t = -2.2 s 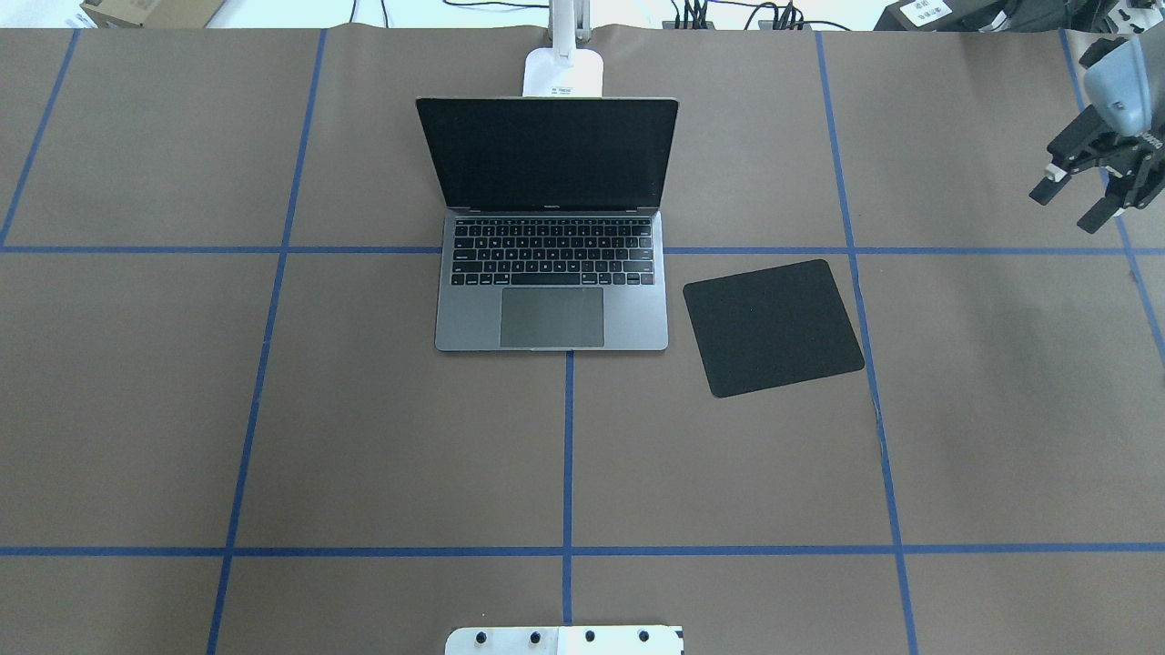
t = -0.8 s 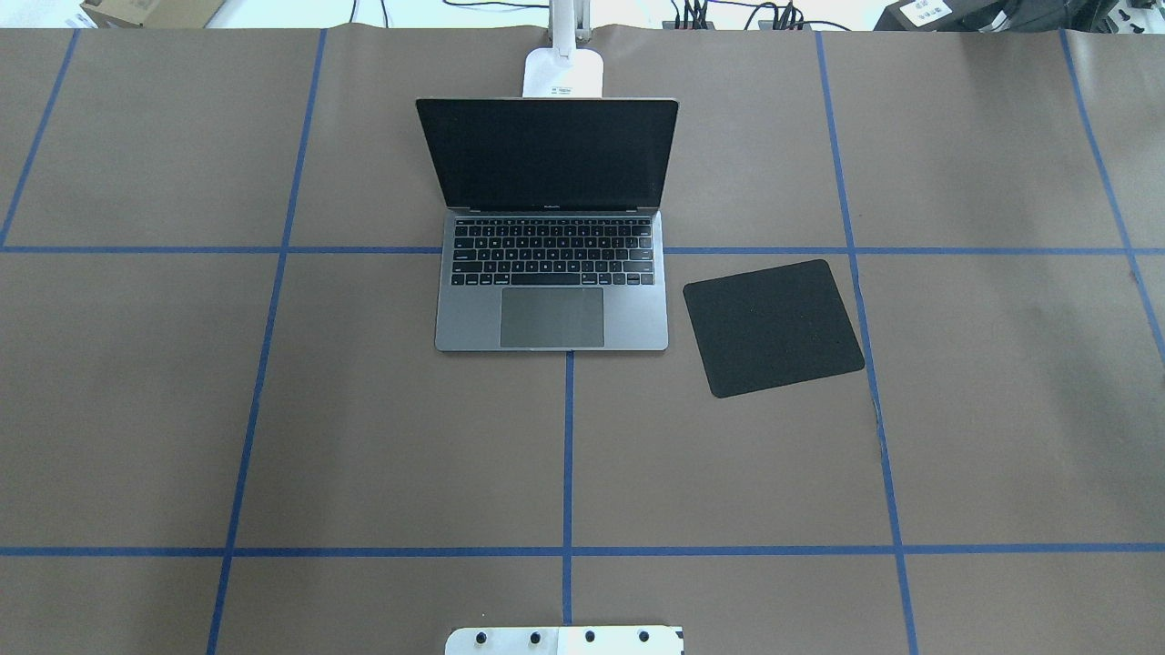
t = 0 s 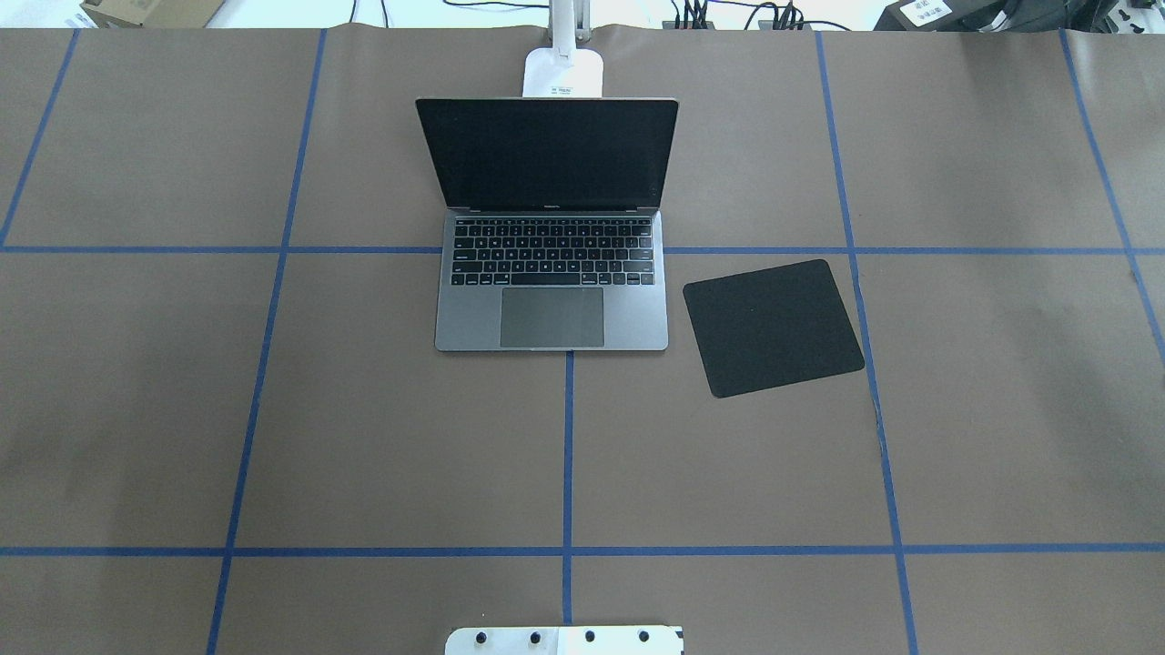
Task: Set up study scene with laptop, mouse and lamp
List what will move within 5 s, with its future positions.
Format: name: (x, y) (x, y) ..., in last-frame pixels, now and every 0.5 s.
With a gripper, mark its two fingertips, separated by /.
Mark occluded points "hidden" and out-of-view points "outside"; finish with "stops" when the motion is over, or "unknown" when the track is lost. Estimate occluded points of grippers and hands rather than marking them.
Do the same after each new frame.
robot's left gripper: outside outside outside outside outside outside outside outside outside outside (33, 588)/(69, 598)

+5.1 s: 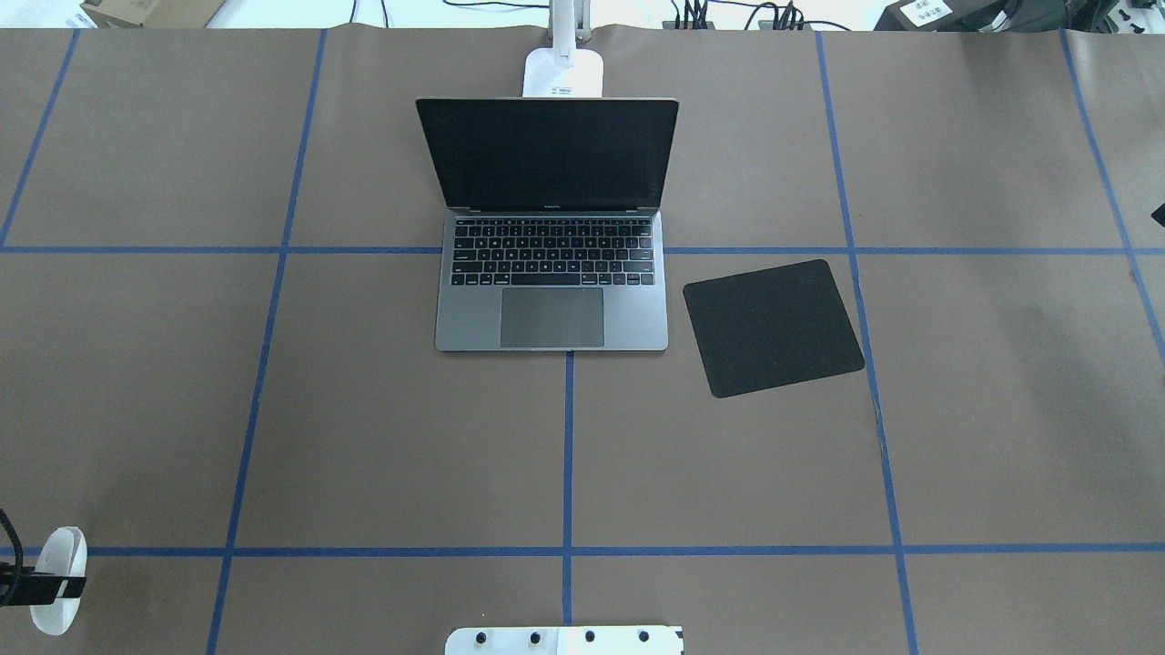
white computer mouse: (58, 580) (181, 519) (305, 457) (427, 395) (537, 348) (648, 302) (726, 275) hidden hidden hidden hidden
robot's left gripper: (54, 572)/(89, 581) (138, 517)/(173, 525) (279, 456)/(319, 461) (409, 396)/(456, 399) (544, 340)/(592, 338) (657, 296)/(704, 292) (712, 295)/(756, 292) (728, 319)/(771, 316) (735, 336)/(778, 331) (735, 336)/(780, 332) (731, 332)/(788, 327)

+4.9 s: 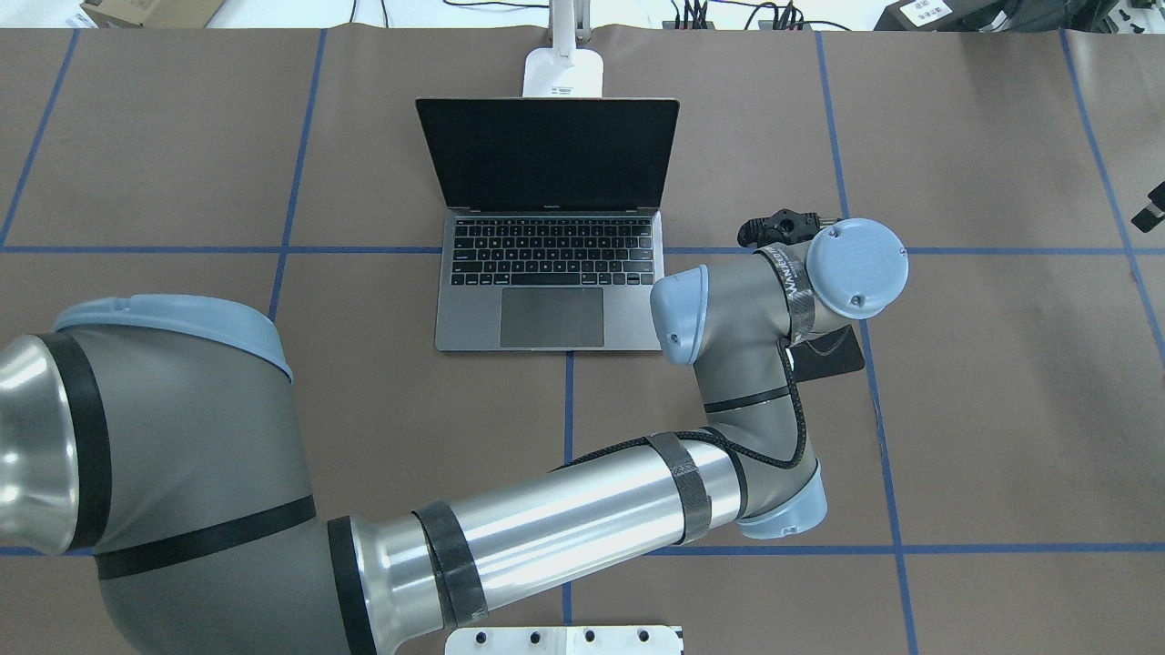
robot's left gripper: (732, 335)/(785, 330) (734, 302)/(799, 295) (589, 286)/(663, 285) (312, 266)/(387, 283) (24, 232)/(96, 262) outside outside outside outside stops
robot's right gripper: (1147, 225)/outside (1143, 218)/outside (1136, 204)/outside (1128, 191)/outside (1129, 186)/outside (1148, 177)/outside (1161, 179)/outside outside outside stops

